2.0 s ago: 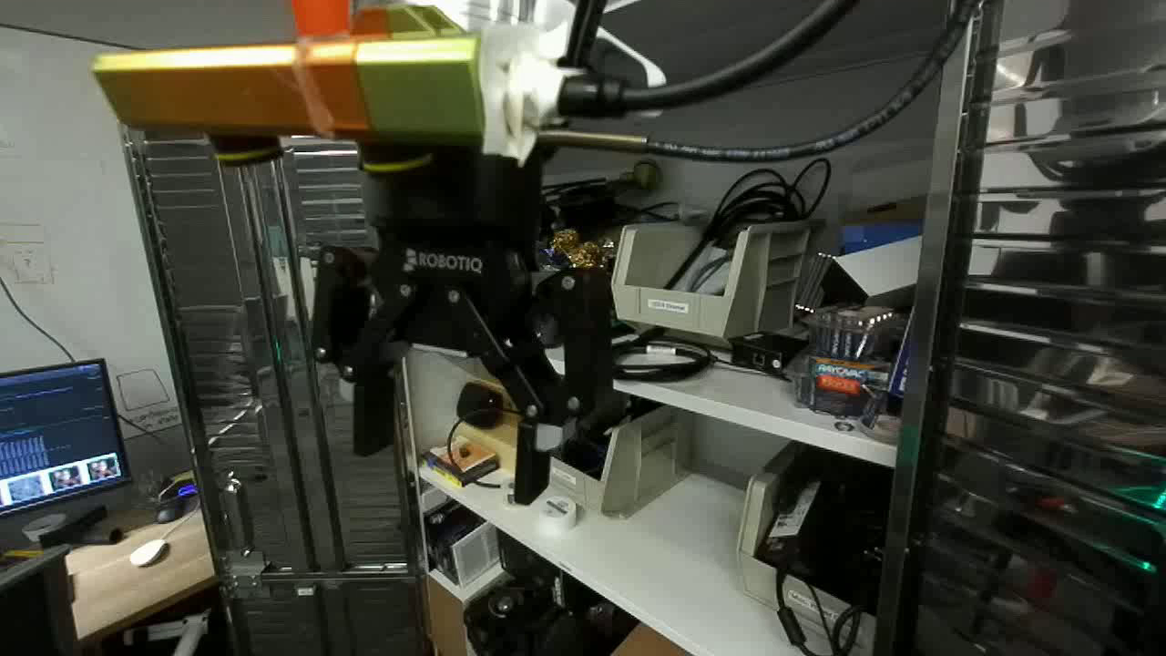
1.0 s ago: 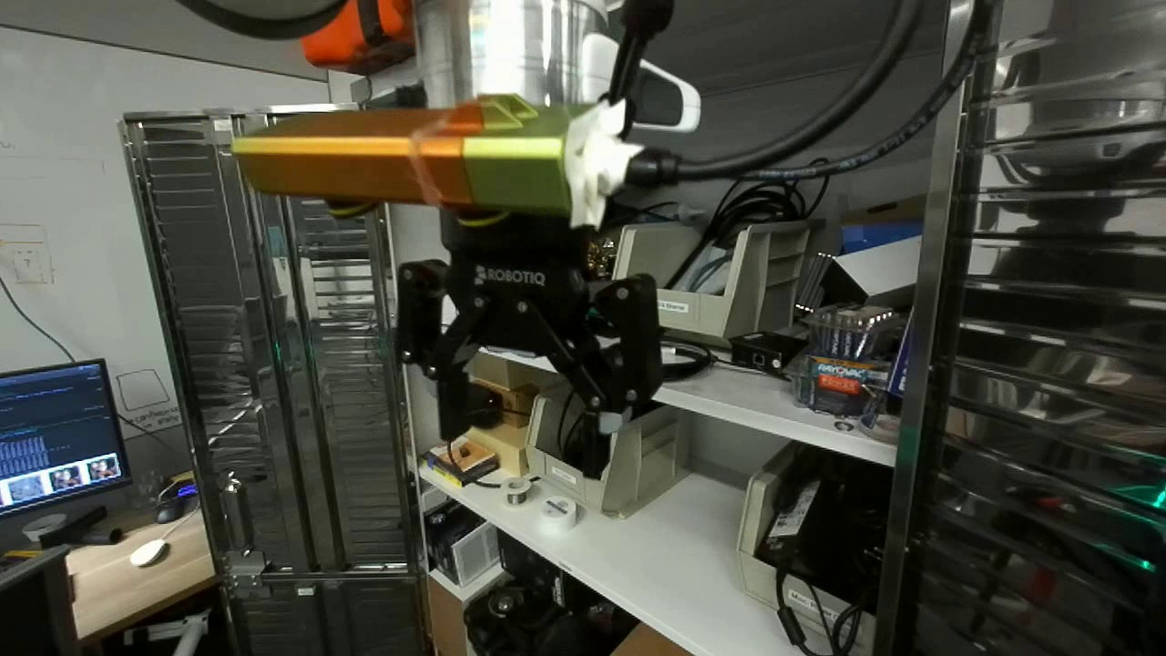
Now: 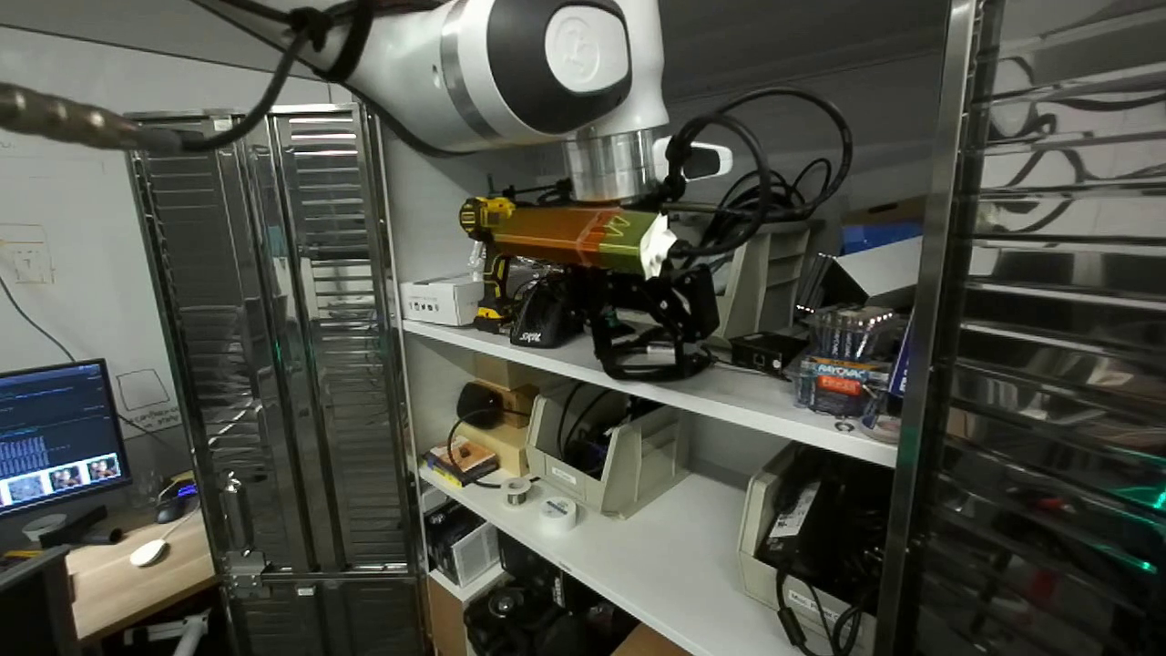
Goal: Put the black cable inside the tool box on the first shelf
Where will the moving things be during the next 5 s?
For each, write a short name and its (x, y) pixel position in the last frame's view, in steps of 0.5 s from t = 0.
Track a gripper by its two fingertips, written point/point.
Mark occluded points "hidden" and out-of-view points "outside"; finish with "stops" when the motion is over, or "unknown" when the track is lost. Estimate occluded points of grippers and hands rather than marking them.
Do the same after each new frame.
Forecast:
coiled black cable: (658, 359) (658, 359) (658, 359) (658, 359) (656, 359) (651, 360) (619, 366) (608, 361) (589, 351) (620, 297) (659, 215)
gripper: (684, 374)/(608, 359) (709, 363)/(640, 350) (711, 359)/(644, 350) (689, 364)/(625, 356) (682, 377)/(619, 367) (671, 381)/(628, 374) (658, 381)/(650, 380) (662, 367)/(657, 367) (637, 347)/(631, 349) (675, 269)/(669, 272) (697, 165)/(693, 170)

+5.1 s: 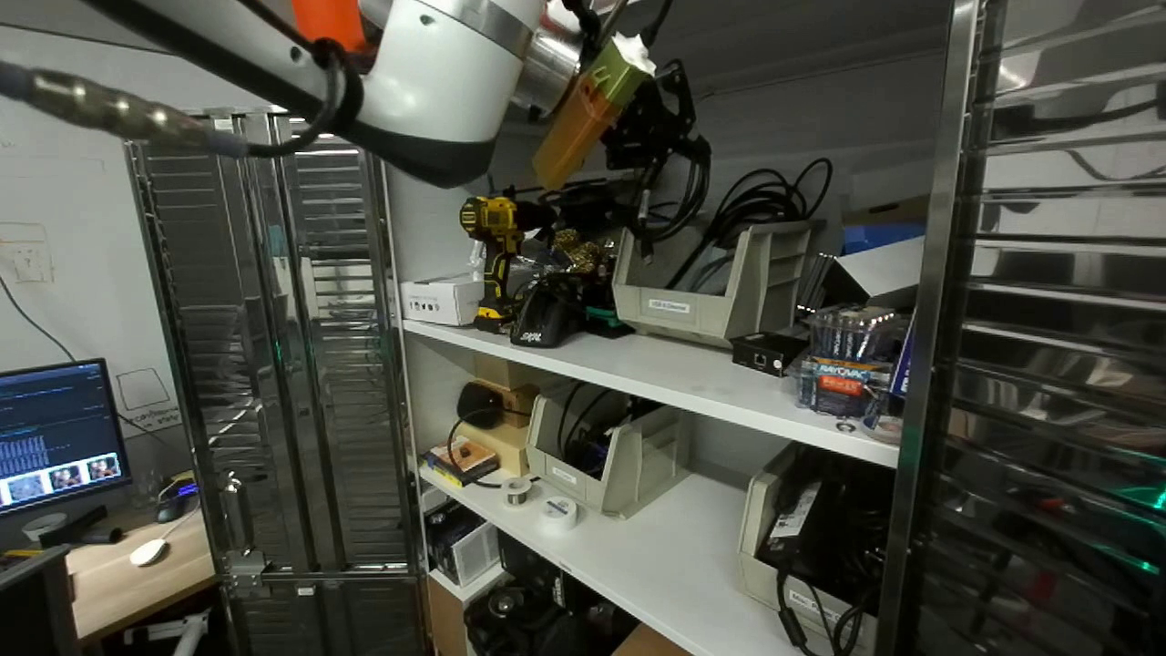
coiled black cable: (669, 193) (676, 175) (660, 199) (667, 264) (679, 243) (684, 209) (700, 223) (703, 239) stops
gripper: (707, 150)/(703, 155) (711, 131)/(707, 136) (693, 147)/(689, 151) (707, 241)/(703, 246) (719, 205)/(715, 209) (710, 165)/(707, 169) (735, 176)/(732, 180) (736, 173)/(718, 199) (701, 196)/(658, 237) (675, 243)/(620, 278) (584, 317)/(505, 337)

